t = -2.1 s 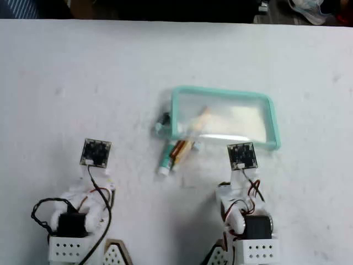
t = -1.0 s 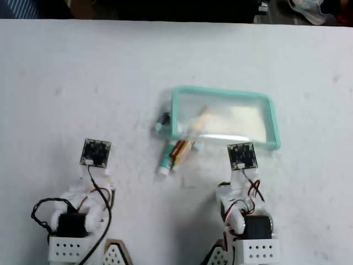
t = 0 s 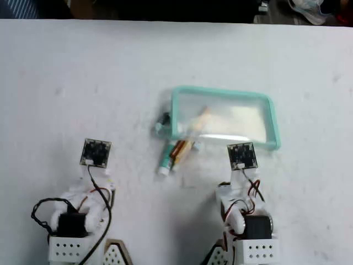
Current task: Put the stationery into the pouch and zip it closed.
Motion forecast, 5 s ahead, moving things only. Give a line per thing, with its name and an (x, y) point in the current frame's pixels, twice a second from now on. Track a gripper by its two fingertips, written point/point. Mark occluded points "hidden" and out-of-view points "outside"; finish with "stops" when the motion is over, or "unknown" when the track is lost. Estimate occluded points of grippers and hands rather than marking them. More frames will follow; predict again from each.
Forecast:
left gripper: (98, 172)/(106, 173) (98, 172)/(106, 173) (98, 172)/(106, 173) (98, 172)/(106, 173) (98, 172)/(106, 173) (98, 172)/(106, 173) (98, 172)/(106, 173) (98, 172)/(106, 173) (95, 166)/(104, 168) (91, 160)/(103, 162) (87, 157)/(99, 160)

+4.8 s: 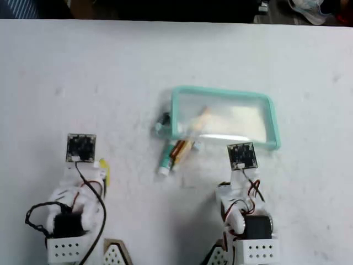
left gripper: (89, 157)/(101, 158) (85, 157)/(97, 161) (85, 157)/(97, 161) (86, 157)/(97, 161) (86, 157)/(97, 161) (87, 157)/(99, 161) (92, 153)/(104, 157) (91, 134)/(108, 135) (114, 141)/(130, 147) (109, 139)/(124, 145) (102, 138)/(117, 142)
right gripper: (228, 180)/(236, 179) (227, 180)/(235, 179) (216, 177)/(224, 174) (192, 157)/(199, 155) (207, 160)/(214, 158) (220, 162)/(226, 161) (220, 162)/(226, 161) (220, 162)/(226, 161) (220, 162)/(226, 161) (220, 162)/(226, 161) (223, 159)/(229, 157)

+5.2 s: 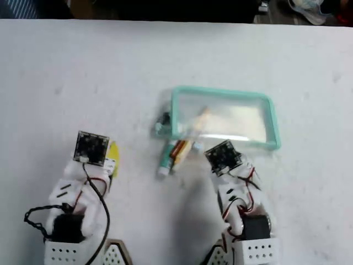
clear pouch with teal trim: (223, 118) (223, 118) (223, 118) (223, 118) (223, 118) (227, 117) (229, 119) (230, 116) (230, 111) (232, 109) (223, 115)
left gripper: (99, 138)/(115, 141) (99, 134)/(114, 136) (88, 134)/(104, 135) (85, 134)/(102, 134) (84, 133)/(101, 133) (85, 133)/(101, 133) (85, 133)/(101, 133) (86, 133)/(103, 134) (90, 134)/(106, 135) (93, 135)/(109, 136) (128, 133)/(155, 145)
right gripper: (225, 156)/(231, 155) (234, 138)/(240, 136) (184, 135)/(191, 130) (146, 125)/(156, 114) (153, 130)/(167, 115) (162, 129)/(172, 116) (166, 128)/(174, 119) (171, 114)/(177, 109) (183, 90)/(191, 85) (207, 70)/(217, 66) (216, 81)/(227, 76)

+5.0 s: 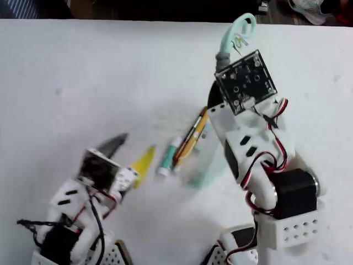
clear pouch with teal trim: (223, 115) (222, 121) (218, 121) (215, 121) (215, 121) (217, 120) (219, 119) (222, 118) (223, 118) (223, 118) (216, 123)
red and black pen: (189, 134) (189, 134) (189, 134) (189, 134) (189, 134) (189, 134) (189, 134) (189, 134) (189, 134) (188, 133) (183, 129)
left gripper: (128, 133)/(155, 145) (158, 147)/(184, 169) (175, 128)/(200, 149) (188, 119)/(209, 142) (195, 120)/(212, 140) (202, 122)/(214, 137) (208, 124)/(216, 135) (203, 130)/(212, 139) (198, 135)/(206, 142) (194, 132)/(202, 140) (183, 126)/(190, 131)
right gripper: (216, 81)/(227, 76) (213, 92)/(224, 87) (202, 96)/(215, 92) (199, 99)/(212, 94) (206, 95)/(218, 90) (214, 89)/(226, 85) (222, 84)/(233, 80) (237, 77)/(248, 74) (242, 73)/(253, 70) (245, 82)/(261, 78) (240, 110)/(268, 102)

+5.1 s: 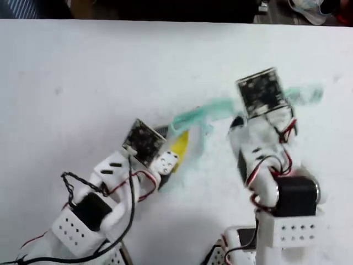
clear pouch with teal trim: (215, 124) (172, 116) (129, 99) (123, 103) (120, 105) (124, 104) stops
pale pink pen: (186, 138) (183, 134) stops
red and black pen: (183, 128) (178, 123) (178, 123) (178, 123) (178, 123) (178, 123) (178, 123) (178, 123) (178, 124) (179, 125) (180, 128)
left gripper: (181, 124)/(188, 130) (162, 110)/(170, 113) (111, 100)/(123, 105) (110, 105)/(120, 108) (112, 107)/(121, 110) (114, 108)/(129, 112) (115, 109)/(135, 115) stops
right gripper: (239, 115)/(270, 107) (213, 133)/(245, 115) (236, 117)/(269, 109) (221, 116)/(250, 106) (206, 114)/(231, 106) (195, 112)/(217, 107) (193, 110)/(212, 108) (192, 112)/(208, 112) (193, 113)/(207, 113) (193, 115)/(205, 114) (194, 115)/(203, 115)

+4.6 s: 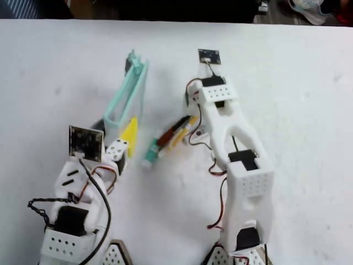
pale pink pen: (183, 131) (184, 134) (185, 136) (186, 137) (186, 138) (190, 143) (192, 130) (191, 104) (184, 81) (151, 74) (133, 90)
yellow pen: (186, 129) (190, 131) (194, 133) (191, 136) (186, 134) (184, 136) stops
red and black pen: (179, 125) (180, 129) (181, 131) (180, 131) (176, 131) (173, 130) stops
blue and white eraser: (199, 134) (200, 134) (202, 134) (202, 134) (202, 134) (203, 136) (204, 138) (204, 138) (205, 139) hidden hidden
left gripper: (116, 111)/(136, 116) (115, 111)/(136, 116) (114, 113)/(135, 117) (114, 114)/(135, 119) (114, 114)/(135, 119) (114, 114)/(135, 119) (114, 114)/(135, 119) (115, 114)/(136, 120) (116, 114)/(136, 120) (117, 115)/(139, 123) (117, 115)/(139, 123)
right gripper: (194, 115)/(205, 114) (194, 115)/(203, 115) (194, 114)/(201, 114) (194, 113)/(202, 113) (190, 117)/(203, 117) (193, 120)/(203, 120) (198, 100)/(205, 100) (199, 66)/(208, 66) (195, 39)/(206, 38) (166, 43)/(178, 37) (139, 49)/(154, 41)

